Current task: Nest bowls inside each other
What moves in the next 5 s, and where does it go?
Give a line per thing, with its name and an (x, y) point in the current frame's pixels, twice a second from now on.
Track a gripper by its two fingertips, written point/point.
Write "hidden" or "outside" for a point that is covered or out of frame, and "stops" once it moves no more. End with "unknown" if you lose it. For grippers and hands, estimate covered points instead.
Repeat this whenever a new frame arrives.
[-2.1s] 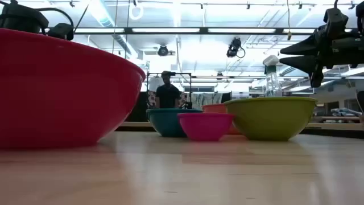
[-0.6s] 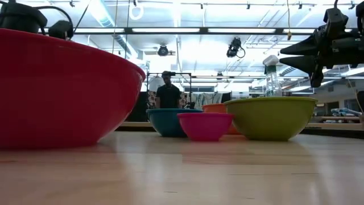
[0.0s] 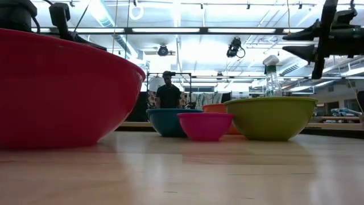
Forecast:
large red bowl: (38, 89) (38, 89) (38, 89) (38, 89) (38, 89) (38, 89) (38, 89) (38, 89) (38, 89) (45, 89) (52, 90)
orange bowl: (232, 118) (232, 118) (232, 118) (232, 118) (232, 118) (222, 103) (212, 87) (167, 36) (107, 24) hidden hidden
robot's left gripper: (107, 51)/(107, 50) (109, 39)/(109, 38) (128, 42)/(128, 42) (137, 41)/(141, 34) (139, 35)/(142, 26) (139, 34)/(142, 24) (127, 38)/(130, 29) (119, 24)/(121, 14) (113, 8)/outside (113, 7)/outside (113, 10)/outside
robot's right gripper: (282, 39)/(282, 47) (288, 23)/(286, 32) (257, 35)/(260, 41) (232, 60)/(235, 63) (230, 102)/(232, 100) (232, 110)/(232, 110) (219, 83)/(219, 83) outside outside (72, 9)/(76, 16) outside

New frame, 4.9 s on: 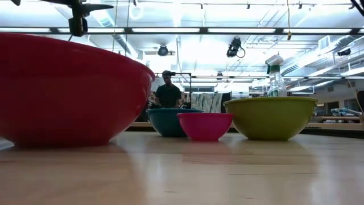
large red bowl: (52, 90) (52, 90) (52, 90) (52, 90) (52, 90) (52, 90) (52, 90) (52, 90) (57, 92) stops
lime green bowl: (270, 118) (270, 118) (270, 118) (270, 118) (275, 117) (235, 49) (166, 11) (73, 51) hidden hidden hidden
small pink bowl: (205, 126) (205, 126) (205, 126) (205, 126) (205, 126) (205, 126) (205, 126) (205, 126) (205, 126) (205, 126) (214, 127)
robot's left gripper: (112, 8)/outside (123, 29)/(125, 19) (138, 35)/(140, 25) (140, 36)/(143, 26) (140, 35)/(143, 26) (140, 37)/(143, 28) (136, 34)/(139, 26) (134, 22)/(136, 13) (133, 25)/(135, 16) (132, 28)/(134, 19) (132, 30)/(134, 21)
robot's right gripper: outside (211, 14)/(213, 20) (279, 73)/(284, 76) (285, 106)/(294, 109) (289, 112)/(290, 112) (249, 60)/(250, 60) (189, 36)/(189, 37) (121, 37)/(125, 44) (168, 70)/(180, 78) (191, 99)/(200, 103) (199, 121)/(206, 124)

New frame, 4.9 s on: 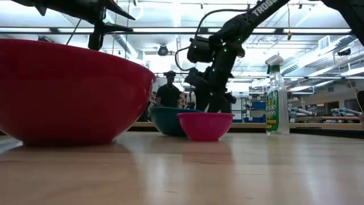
large red bowl: (60, 92) (60, 92) (60, 92) (60, 92) (60, 92) (60, 92) (60, 92) (60, 92) (60, 92) (79, 94) (83, 95)
teal bowl: (177, 121) (176, 116) (133, 36) hidden hidden hidden hidden hidden hidden hidden hidden
small pink bowl: (205, 126) (250, 127) (268, 128) (268, 128) (268, 128) (277, 128) (239, 103) (147, 8) (91, 41) hidden hidden
robot's left gripper: (132, 30)/(134, 21) (132, 30)/(134, 21) (132, 29)/(134, 20) (132, 28)/(134, 19) (132, 28)/(134, 19) (132, 29)/(134, 19) (132, 29)/(134, 20) (129, 7)/outside outside (99, 1)/outside (111, 7)/outside
robot's right gripper: (197, 117)/(205, 120) (192, 110)/(193, 111) (157, 49)/(157, 50) (123, 58)/(131, 69) (211, 73)/(213, 80) (264, 128)/(257, 128) (239, 105)/(239, 105) (155, 27)/(156, 28) (109, 56)/(111, 57) (121, 62)/(131, 78) (176, 40)/(183, 49)

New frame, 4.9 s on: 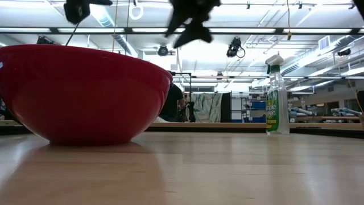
robot's left gripper: (111, 5)/outside outside (92, 12)/(93, 5) (100, 36)/(100, 35) (94, 47)/(94, 47) (90, 68)/(90, 68) (87, 75)/(87, 75) (93, 60)/(93, 59) stops
robot's right gripper: (164, 37)/(172, 47) (210, 30)/(214, 42) (240, 30)/(241, 40) (254, 39)/(253, 45) (263, 42)/(262, 47) (265, 52)/(264, 56) (264, 61)/(264, 64) (264, 61)/(264, 63) (264, 62)/(264, 64) (269, 43)/(268, 45) (275, 37)/(274, 40)

